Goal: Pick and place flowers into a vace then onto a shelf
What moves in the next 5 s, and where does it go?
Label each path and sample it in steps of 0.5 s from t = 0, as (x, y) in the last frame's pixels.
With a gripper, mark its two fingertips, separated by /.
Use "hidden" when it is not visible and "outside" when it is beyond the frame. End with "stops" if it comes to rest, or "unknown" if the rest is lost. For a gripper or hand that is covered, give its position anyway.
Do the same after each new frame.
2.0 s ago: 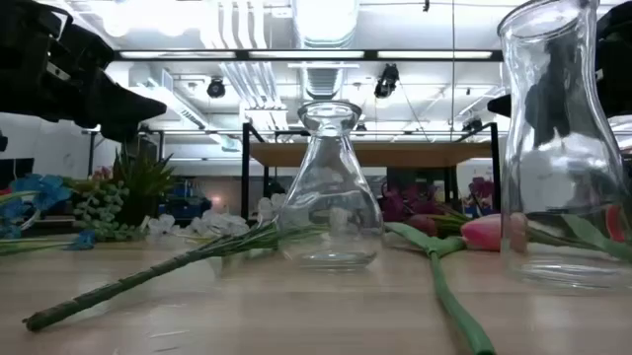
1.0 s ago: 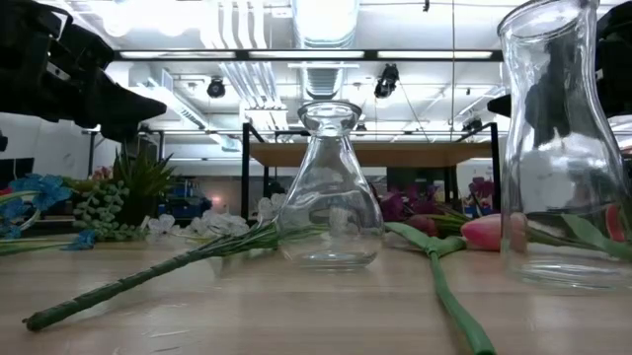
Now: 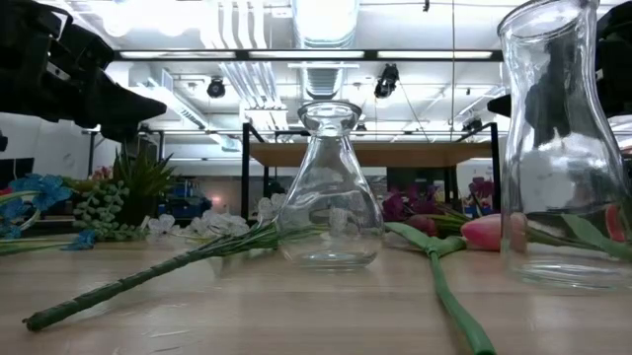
robot's left gripper: (158, 113)/(158, 113) (158, 113)/(158, 113) (158, 113)/(158, 113) (158, 113)/(158, 113) (158, 113)/(158, 113) (158, 113)/(158, 113) (158, 113)/(158, 113) (158, 113)/(158, 113) (160, 101)/(160, 101) stops
robot's right gripper: (490, 105)/(490, 105) (490, 104)/(490, 105) (490, 105)/(490, 105) (490, 105)/(490, 105) (490, 105)/(490, 105) (490, 104)/(490, 104) (490, 104)/(490, 104) (489, 89)/(489, 89) (488, 76)/(485, 81) (478, 53)/(473, 69) (477, 91)/(483, 105)

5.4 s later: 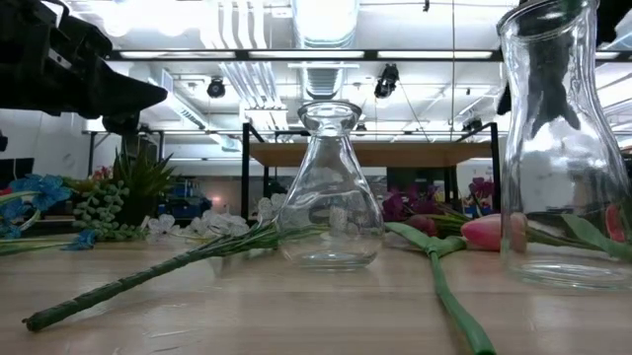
red tulip: (618, 223) (618, 223) (618, 223) (618, 223) (618, 223) (618, 223) (616, 222) (611, 219) (596, 197) (561, 143) (510, 74)
robot's right gripper: (503, 114)/(514, 126) (568, 139)/(587, 147) outside outside outside outside outside outside outside (550, 137)/(550, 137) (487, 61)/(487, 61)

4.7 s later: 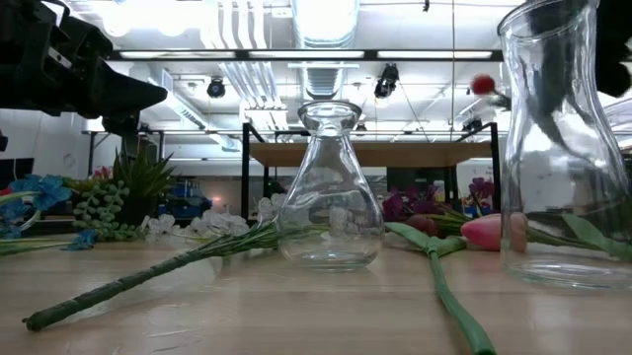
red tulip: (548, 122) (493, 56) (457, 34) (456, 25) (517, 4) (516, 9) (522, 45) (531, 89) (540, 129) (549, 129) (568, 100)
robot's right gripper: (522, 112)/(522, 112) (472, 33)/(472, 33) outside outside outside outside outside outside outside outside outside

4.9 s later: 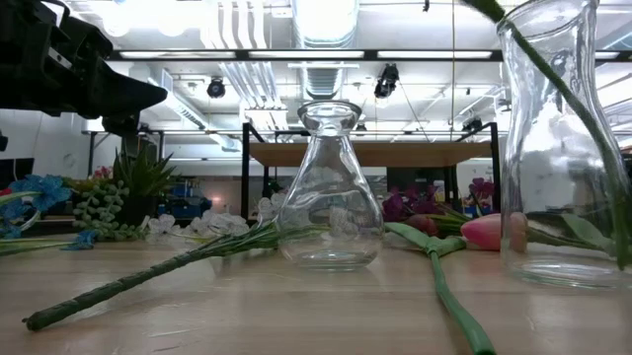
purple flower bunch: (460, 211) (460, 211) (460, 211) (460, 211) (460, 211) (460, 211) (460, 211) (460, 211) (457, 212) (453, 199) (444, 139)
robot's right gripper: outside outside outside/(522, 35) (542, 79)/(535, 101) (523, 174)/(527, 175) (519, 212)/(527, 208) (525, 219)/(533, 216) (527, 247)/(535, 238) (529, 244)/(532, 241) (534, 227)/(534, 227) (500, 147)/(500, 147)

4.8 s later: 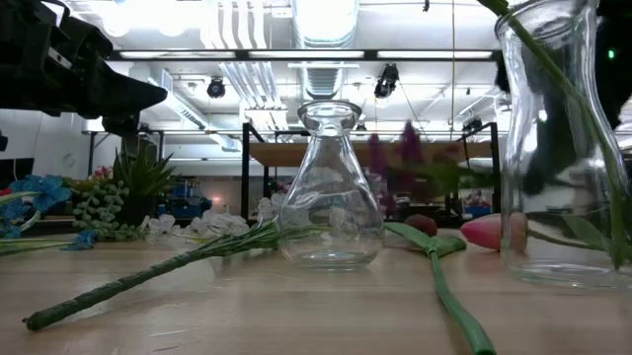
red tulip: (572, 96) (572, 96) (572, 96) (572, 96) (572, 96) (572, 96) (572, 96) (572, 96) (568, 96) (563, 96) (558, 97)
purple flower bunch: (449, 175) (435, 85) (492, 24) (537, 10) hidden hidden hidden (540, 54) (547, 69) (556, 87) (564, 105)
robot's right gripper: (514, 182)/(515, 182) (480, 100)/(480, 100) outside outside outside outside outside outside outside outside outside

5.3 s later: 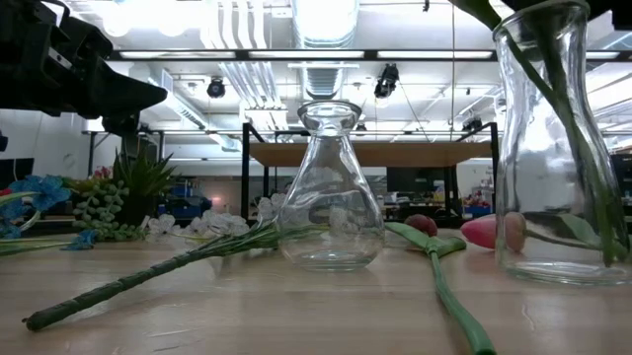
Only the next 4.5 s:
purple flower bunch: (567, 110) (559, 98) (554, 94) stops
robot's right gripper: outside outside outside outside (620, 12)/(583, 59) outside/(630, 152) outside (621, 247)/(621, 247) outside outside

